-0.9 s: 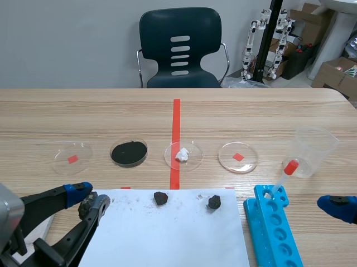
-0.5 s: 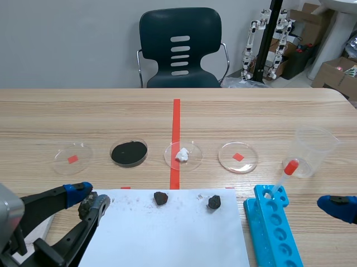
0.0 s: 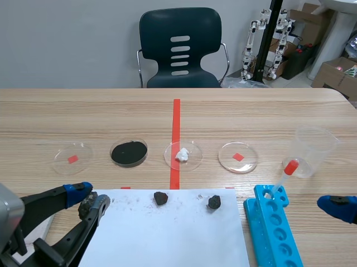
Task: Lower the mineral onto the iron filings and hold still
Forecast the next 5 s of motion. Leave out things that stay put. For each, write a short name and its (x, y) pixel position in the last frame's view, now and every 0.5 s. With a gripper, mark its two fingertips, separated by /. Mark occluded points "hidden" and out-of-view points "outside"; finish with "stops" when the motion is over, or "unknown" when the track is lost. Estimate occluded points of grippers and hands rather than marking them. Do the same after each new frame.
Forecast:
dark mineral rock: (88, 205) (90, 205) hidden hidden hidden hidden hidden hidden hidden hidden (118, 142)
robot's left gripper: (90, 192)/(98, 198) (92, 191)/(99, 197) (113, 94)/(120, 95) (128, 120)/(133, 120) (129, 135)/(133, 135) (128, 145)/(132, 145) (126, 149)/(131, 149) (126, 148)/(131, 148) (126, 148)/(131, 148) (125, 116)/(130, 116) (114, 103)/(121, 105)

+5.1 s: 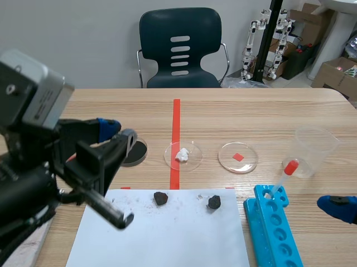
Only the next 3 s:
dark mineral rock: (118, 142) (105, 206) stops
robot's left gripper: (119, 127)/(127, 130) (109, 191)/(117, 197) stops

